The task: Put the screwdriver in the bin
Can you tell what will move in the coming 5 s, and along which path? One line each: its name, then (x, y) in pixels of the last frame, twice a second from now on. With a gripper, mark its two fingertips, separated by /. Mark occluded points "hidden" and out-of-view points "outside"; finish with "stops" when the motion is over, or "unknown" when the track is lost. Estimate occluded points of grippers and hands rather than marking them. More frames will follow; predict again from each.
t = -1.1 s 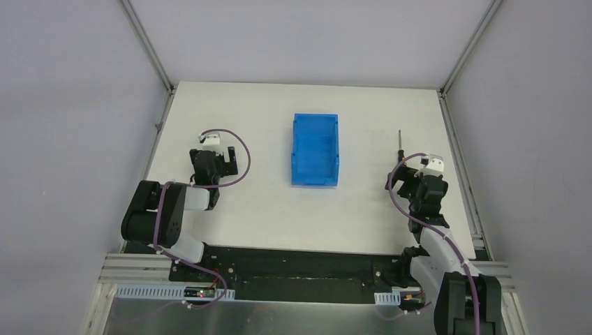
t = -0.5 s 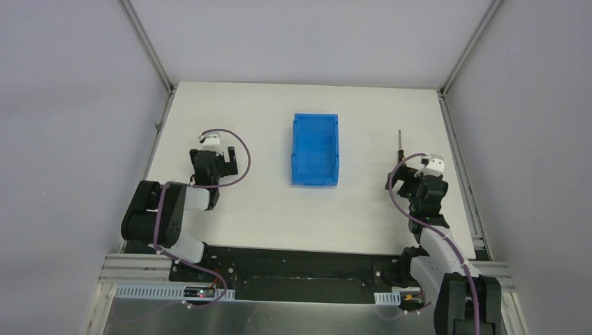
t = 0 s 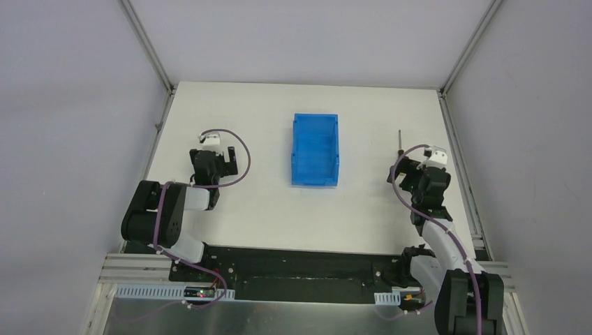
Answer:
screwdriver with black and yellow handle: (401, 154) (401, 154) (401, 154) (401, 154) (401, 154) (401, 154) (401, 153) (400, 152) (401, 146) (392, 128) (359, 119)
right gripper: (388, 181)/(416, 191) (394, 156)/(424, 165) (396, 140)/(428, 148) (393, 150)/(422, 157) (389, 156)/(417, 161) (387, 162)/(413, 167) (391, 161)/(408, 164) (396, 161)/(404, 162) (398, 155)/(406, 157) (388, 139)/(396, 141) (354, 129)/(364, 131)

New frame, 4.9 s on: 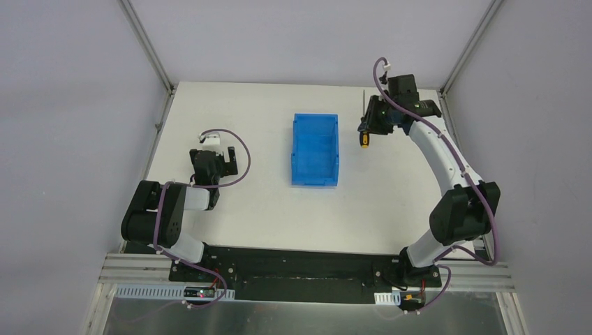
screwdriver with black and yellow handle: (364, 119) (339, 118) (324, 128) (317, 139) (313, 149) (314, 153) stops
right gripper: (360, 130)/(369, 131) (334, 128)/(344, 130) (320, 139)/(328, 139) (313, 149)/(321, 150) (309, 156)/(317, 157) (308, 161)/(319, 162) (303, 159)/(329, 160) (302, 147)/(333, 149) (315, 129)/(349, 136) (370, 125)/(404, 133) (397, 128)/(431, 137)

